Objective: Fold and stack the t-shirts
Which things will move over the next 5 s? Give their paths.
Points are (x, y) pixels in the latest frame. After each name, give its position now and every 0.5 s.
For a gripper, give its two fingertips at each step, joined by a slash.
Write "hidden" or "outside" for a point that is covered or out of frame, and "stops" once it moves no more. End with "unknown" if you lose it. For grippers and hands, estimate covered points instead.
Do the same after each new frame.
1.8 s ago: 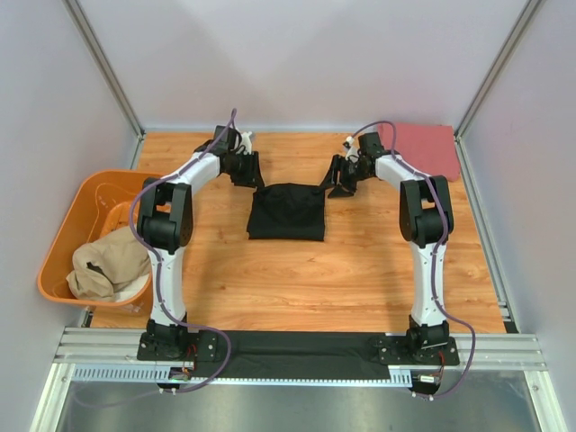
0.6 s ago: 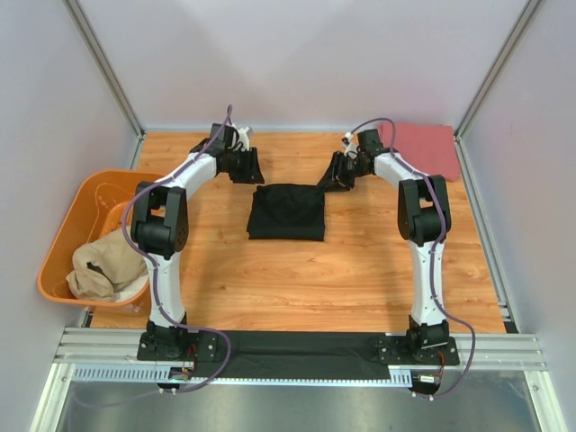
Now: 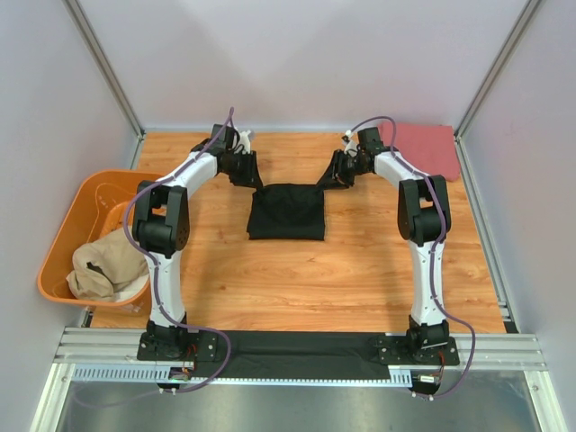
robot's left gripper: (257, 186)/(262, 186) (257, 192)/(262, 192) (254, 191)/(254, 191) (248, 182)/(249, 182) (251, 174)/(256, 174) (268, 197)/(268, 197) (257, 169)/(259, 167) (260, 190)/(264, 188) (245, 199)/(253, 198) (240, 208)/(252, 208) (292, 225)/(301, 238)
robot's right gripper: (318, 185)/(323, 188) (318, 184)/(323, 187) (318, 187)/(318, 187) (315, 174)/(317, 176) (323, 174)/(332, 178) (297, 191)/(297, 191) (316, 170)/(318, 173) (300, 175)/(303, 179) (300, 194)/(309, 200) (314, 203)/(327, 210) (341, 208)/(355, 217)

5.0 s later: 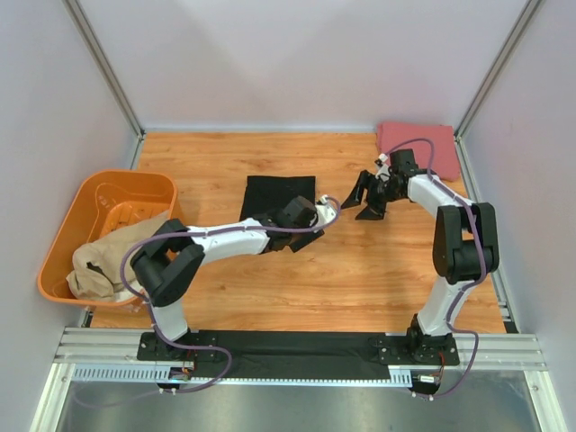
black t-shirt: (279, 204) (283, 200) (281, 200) (280, 201) (279, 201) (279, 200) (288, 196) (324, 183) (365, 165) (385, 151) (400, 140)
robot's left gripper: (292, 225)/(301, 238) (303, 221)/(306, 233) (304, 224)/(304, 224) (299, 213)/(299, 213) (293, 213)/(293, 213) (293, 209)/(293, 209) (282, 202)/(291, 213) (261, 213)/(274, 220) (255, 230)/(268, 235) (260, 237)/(272, 241) (261, 238)/(273, 243)
robot's right gripper: (341, 208)/(355, 217) (344, 215)/(357, 225) (339, 210)/(354, 224) (319, 198)/(333, 215) (302, 197)/(314, 214) (296, 192)/(306, 205) (300, 185)/(300, 185) (329, 170)/(330, 170) (379, 138)/(379, 138) (395, 125)/(395, 125) (406, 122)/(406, 122)

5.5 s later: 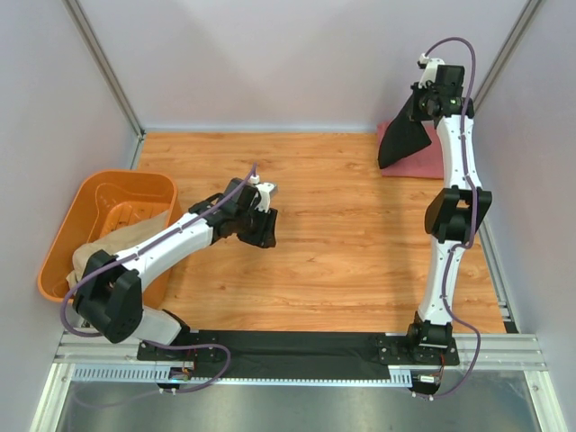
black t-shirt: (403, 138) (407, 139) (413, 144) (416, 146) (413, 144) (401, 147) (382, 164) (363, 181) (377, 160) (388, 151) (398, 144)
robot's left gripper: (263, 240)/(275, 244) (264, 242)/(276, 245) (268, 245)/(279, 248) (272, 246)/(283, 249) (275, 246)/(286, 248) (273, 236)/(284, 238) (268, 237)/(280, 238) stops
robot's right gripper: (411, 114)/(411, 114) (416, 115)/(416, 115) (431, 128)/(431, 128) (442, 138)/(442, 138) (432, 142)/(433, 142) (380, 113)/(380, 113) (360, 154)/(360, 154) (368, 171)/(368, 171) (388, 139)/(388, 139) (404, 131)/(404, 131) (414, 123)/(414, 123)

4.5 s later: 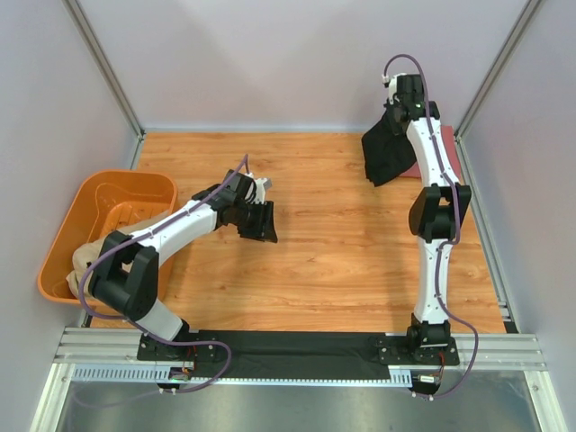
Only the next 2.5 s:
black t-shirt: (389, 150) (399, 144) (410, 142) (417, 143) (420, 147) (427, 147)
robot's left gripper: (265, 239)/(276, 240) (265, 240)/(276, 240) (267, 241)/(278, 241) (268, 244)/(279, 244) (267, 247)/(278, 247) (258, 259)/(269, 259)
robot's right gripper: (405, 129)/(405, 129) (415, 123)/(415, 123) (433, 122)/(433, 122) (439, 127)/(439, 127) (448, 135)/(476, 133) (367, 129)/(399, 131)

